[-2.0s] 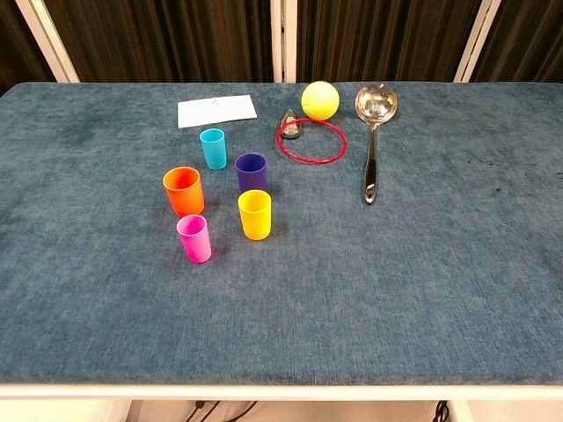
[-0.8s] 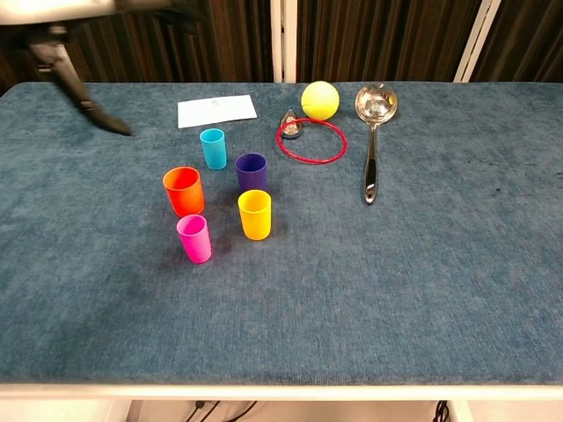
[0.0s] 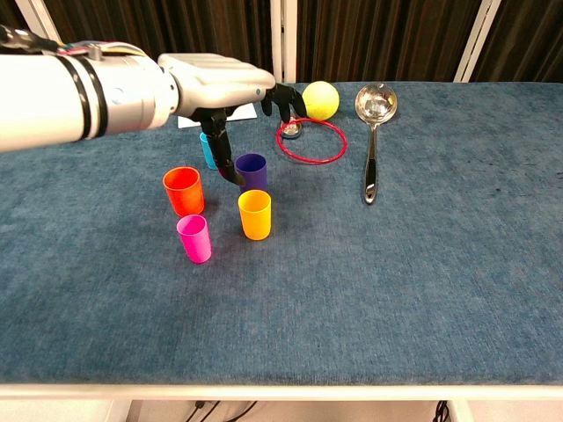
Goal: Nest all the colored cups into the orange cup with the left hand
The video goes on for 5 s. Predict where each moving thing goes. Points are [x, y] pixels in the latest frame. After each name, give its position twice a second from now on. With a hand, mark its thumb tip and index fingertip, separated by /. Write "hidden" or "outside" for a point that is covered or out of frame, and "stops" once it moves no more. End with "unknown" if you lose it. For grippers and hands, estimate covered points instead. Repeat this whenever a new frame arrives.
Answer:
purple cup: [252, 174] [252, 174] [252, 174] [252, 174] [252, 168] [237, 144] [184, 139] [179, 159] [183, 189] stops
left robot hand: [243, 183]/[304, 115] [243, 188]/[292, 137] [238, 188]/[272, 153] [239, 190]/[268, 159] [244, 182]/[269, 155] [230, 159]/[253, 126] [177, 155]/[201, 121] [172, 175]/[197, 145] [174, 171]/[212, 133] [234, 210]/[282, 160] [244, 224]/[289, 177]

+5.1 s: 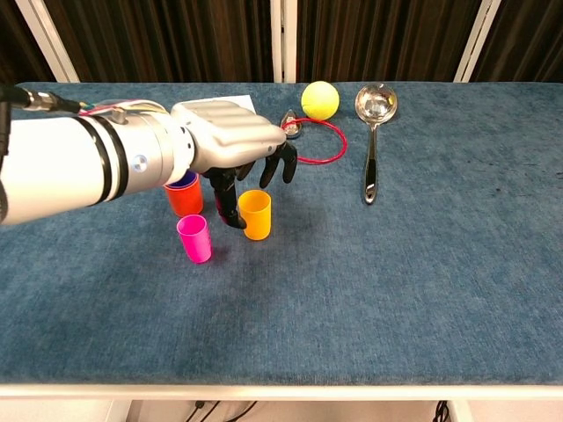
yellow cup: [255, 215] [255, 215] [259, 213] [249, 154] [195, 152] [177, 158] [178, 177] [182, 187] stops
left robot hand: [244, 226]/[287, 180] [240, 240]/[272, 204] [250, 232]/[275, 198] [244, 175]/[267, 136] [192, 172]/[211, 137] [173, 178]/[191, 146] [172, 173]/[197, 135] [185, 162]/[210, 122] [201, 155]/[221, 119] [211, 156]/[226, 126] [216, 157]/[227, 136]

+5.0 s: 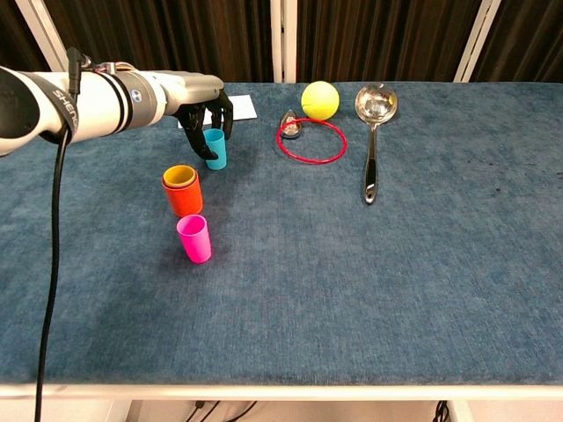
light blue cup: [214, 149] [217, 141] [201, 125] [169, 145] [175, 163] [182, 186] [182, 186] [182, 186] [182, 186] [182, 186] hidden
left robot hand: [216, 157]/[227, 136] [221, 148]/[228, 127] [205, 133]/[213, 112] [172, 156]/[182, 133] [176, 168]/[192, 139] [179, 176]/[212, 129] [179, 194]/[224, 137] [158, 244]/[209, 188] [160, 255]/[205, 204] [170, 262]/[208, 221] [189, 259]/[221, 223]

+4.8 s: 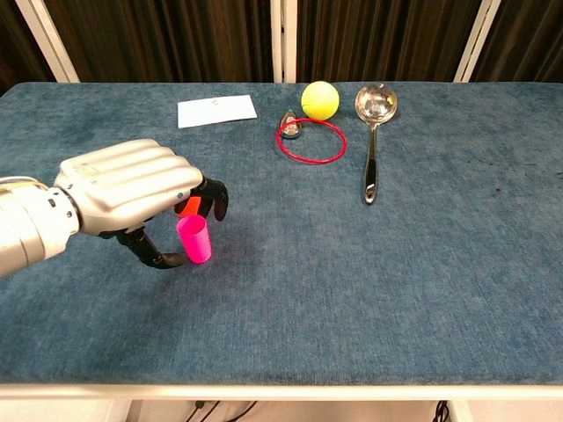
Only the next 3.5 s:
pink cup: [194, 238] [194, 238] [195, 235] [191, 219] [160, 146] [174, 146] [176, 162] [178, 172]
left robot hand: [183, 259]/[220, 218] [195, 259]/[222, 229] [203, 251]/[214, 229] [200, 236]/[208, 213] [170, 163]/[179, 139] [184, 160]/[191, 139] [181, 169]/[202, 138] [179, 175]/[209, 137]

